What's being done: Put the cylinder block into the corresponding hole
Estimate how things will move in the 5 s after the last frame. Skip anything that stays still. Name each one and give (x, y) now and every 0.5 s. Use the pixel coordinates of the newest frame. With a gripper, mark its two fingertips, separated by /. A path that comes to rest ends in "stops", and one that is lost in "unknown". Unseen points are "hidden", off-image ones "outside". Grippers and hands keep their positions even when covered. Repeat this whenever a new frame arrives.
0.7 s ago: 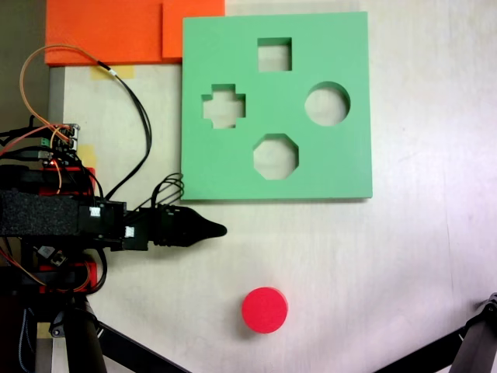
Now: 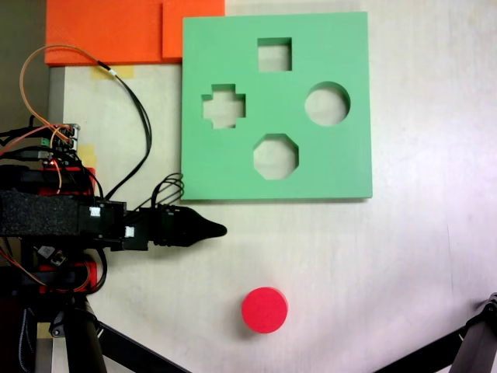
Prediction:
red cylinder block: (265, 310) (265, 310) (265, 310) (265, 310) (265, 310) (265, 310) (265, 310) (265, 310) (270, 304) (277, 297) (283, 271)
gripper: (221, 231)/(190, 228) (221, 230)/(190, 227) (225, 247)/(196, 234) (223, 271)/(227, 239) (204, 290)/(214, 239) (228, 306)/(235, 249) (266, 321)/(269, 263) (276, 335)/(282, 276) (290, 337)/(294, 293) (290, 333)/(293, 297) (290, 299)/(303, 264)

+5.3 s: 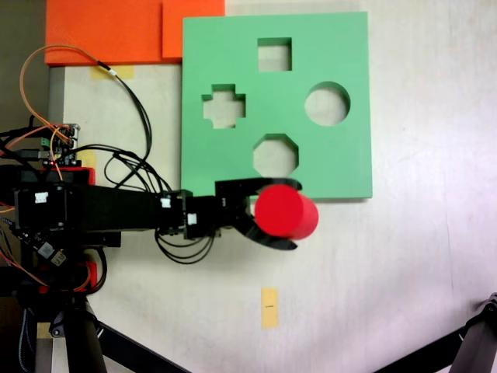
red cylinder block: (287, 212) (312, 116) (321, 93) (325, 94) (334, 91) (337, 90) (329, 99) stops
gripper: (304, 227)/(302, 195) (339, 120)/(319, 103) (349, 92)/(324, 82) (354, 92)/(328, 82) (361, 91)/(335, 81) (363, 88)/(338, 79) (355, 98)/(326, 89) (347, 108)/(315, 92) (301, 150)/(282, 148) (246, 228)/(218, 227) (221, 231)/(191, 230)

